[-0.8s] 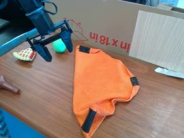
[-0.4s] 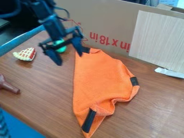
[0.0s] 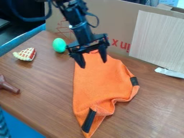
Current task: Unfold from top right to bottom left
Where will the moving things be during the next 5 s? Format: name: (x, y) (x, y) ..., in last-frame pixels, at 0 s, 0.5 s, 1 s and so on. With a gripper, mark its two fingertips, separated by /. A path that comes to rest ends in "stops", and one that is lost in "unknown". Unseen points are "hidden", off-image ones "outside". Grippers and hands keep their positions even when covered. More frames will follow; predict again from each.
orange cloth with black tape: (100, 84) (100, 84) (100, 84) (100, 84) (102, 84) (105, 85) (105, 86) (104, 88) (103, 89) (102, 89) (99, 83)
black robot gripper: (83, 68)/(105, 62) (102, 73)/(124, 69) (113, 79)/(135, 76) (120, 81)/(142, 78) (125, 83)/(141, 81) (131, 86)/(138, 85) (129, 81)/(134, 81) (126, 76)/(130, 75) (115, 70)/(119, 69) (93, 66)/(97, 65) (71, 65)/(75, 63)

